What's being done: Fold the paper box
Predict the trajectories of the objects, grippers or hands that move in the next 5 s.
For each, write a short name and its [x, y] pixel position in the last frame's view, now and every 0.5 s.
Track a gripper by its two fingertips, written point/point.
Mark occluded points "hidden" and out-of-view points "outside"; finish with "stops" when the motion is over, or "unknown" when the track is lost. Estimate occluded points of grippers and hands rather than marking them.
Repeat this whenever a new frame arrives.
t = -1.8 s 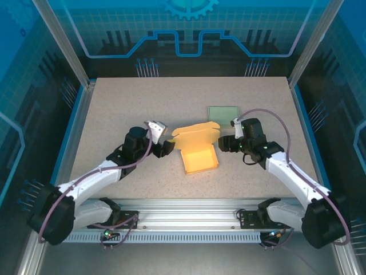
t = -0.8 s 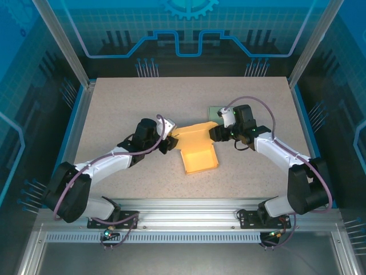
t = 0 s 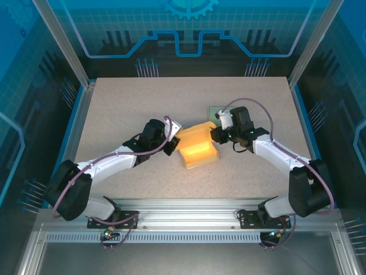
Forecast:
orange paper box: [197, 145] [196, 139] [195, 136] [195, 136] [198, 138] [203, 144] [206, 149] stops
robot's left gripper: [178, 138]/[178, 139] [179, 131]/[182, 134] [170, 132]/[180, 138] [172, 140]/[179, 144] [178, 139]/[178, 139] [185, 137]/[185, 137] [185, 142]/[185, 142] [185, 139]/[186, 141] [184, 132]/[186, 135] [182, 136]/[185, 141] [187, 140]/[187, 140]
robot's right gripper: [212, 133]/[215, 132] [209, 137]/[212, 136] [214, 132]/[220, 130] [215, 133]/[226, 129] [218, 132]/[230, 128] [222, 139]/[233, 136] [225, 137]/[236, 135] [222, 138]/[230, 136] [223, 137]/[228, 136] [223, 137]/[228, 136] [221, 138]/[224, 137]

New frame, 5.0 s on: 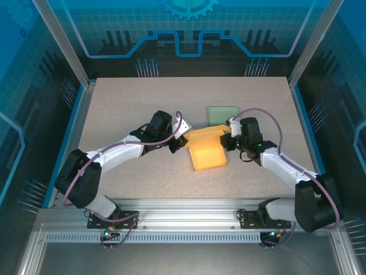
orange paper box: [207, 148] [204, 145] [202, 146] [202, 148] [201, 149] [201, 149] [202, 149] [201, 150] [200, 154] stops
robot's left gripper: [187, 140]/[187, 140] [188, 135]/[188, 135] [187, 135]/[188, 135] [187, 139]/[188, 139] [186, 141]/[186, 141] [187, 143]/[187, 143] [187, 142]/[187, 143] [187, 143]/[187, 143] [185, 150]/[186, 150] [185, 156]/[186, 157] [181, 157]/[196, 164]
robot's right gripper: [221, 138]/[224, 137] [223, 137]/[223, 137] [220, 140]/[221, 139] [219, 142]/[220, 142] [218, 145]/[218, 145] [218, 142]/[218, 142] [216, 140]/[217, 140] [216, 142]/[217, 142] [216, 148]/[216, 148] [215, 154]/[215, 154] [214, 155]/[214, 155]

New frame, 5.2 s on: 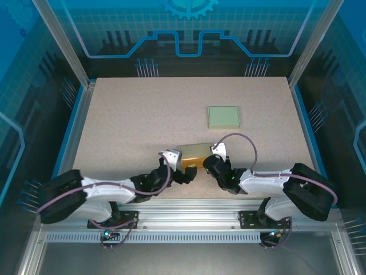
orange paper box: [197, 156] [200, 156] [200, 156] [201, 156] [201, 156] [201, 158] [200, 158] [199, 158] [196, 157] [186, 151] [178, 151]
robot's left gripper: [176, 158]/[194, 165] [161, 161]/[179, 167] [156, 139]/[177, 145] [169, 131]/[189, 139] [172, 138]/[190, 146] [173, 148]/[188, 154] [174, 148]/[187, 152] [172, 145]/[183, 147] [178, 150]/[183, 150] [175, 147]/[176, 147] [170, 153]/[172, 152]
robot's right gripper: [213, 156]/[215, 155] [209, 162]/[223, 160] [207, 169]/[227, 162] [220, 150]/[242, 148] [213, 151]/[232, 150] [213, 159]/[227, 158] [211, 157]/[226, 157] [212, 157]/[229, 159] [210, 159]/[224, 164] [211, 158]/[222, 163] [202, 152]/[213, 155]

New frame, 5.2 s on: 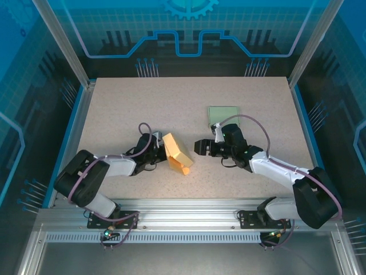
orange paper box: [177, 154] [187, 151] [197, 149] [204, 148] [207, 147] [207, 147] [204, 147] [204, 145] [204, 143] stops
robot's left gripper: [170, 151]/[171, 151] [175, 150]/[176, 150] [190, 149]/[191, 149] [195, 148]/[196, 148] [198, 146]/[200, 145] [188, 143]/[194, 144] [186, 157]/[194, 179] [194, 150]/[202, 169] [196, 144]/[203, 155] [197, 145]/[200, 150] [194, 146]/[197, 151]
robot's right gripper: [194, 146]/[206, 147] [184, 136]/[198, 135] [190, 134]/[204, 137] [197, 137]/[210, 140] [204, 141]/[213, 143] [211, 142]/[217, 145] [209, 142]/[214, 146] [210, 142]/[215, 147] [210, 140]/[215, 145] [209, 138]/[214, 144] [212, 136]/[222, 146]

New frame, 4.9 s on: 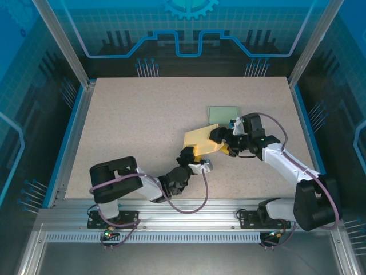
orange paper box: [203, 141] [200, 145] [198, 151] [196, 157] [195, 160] [194, 160] [193, 160] [193, 160] [193, 159] stops
robot's left gripper: [194, 146]/[198, 151] [189, 147]/[193, 155] [184, 161]/[186, 170] [186, 154]/[188, 169] [187, 148]/[189, 165] [172, 143]/[179, 156] [167, 145]/[179, 157] [171, 148]/[184, 159] [174, 149]/[184, 158] stops
robot's right gripper: [209, 138]/[218, 147] [227, 133]/[239, 142] [226, 143]/[240, 149] [218, 151]/[232, 148] [217, 152]/[230, 146] [213, 155]/[224, 147] [207, 152]/[218, 144] [205, 150]/[215, 142] [206, 150]/[212, 144] [211, 147]/[211, 146] [208, 146]/[208, 145]

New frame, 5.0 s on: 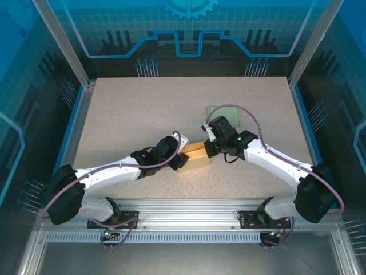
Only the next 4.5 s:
orange paper box: [193, 157] [191, 158] [191, 158] [193, 157] [196, 154] stops
robot's left gripper: [176, 149]/[185, 156] [172, 149]/[179, 154] [172, 151]/[177, 154] [172, 151]/[179, 153] [173, 151]/[178, 153] [180, 144]/[185, 146] [181, 143]/[187, 145] [175, 143]/[191, 146] [178, 137]/[193, 141] [173, 145]/[178, 147]

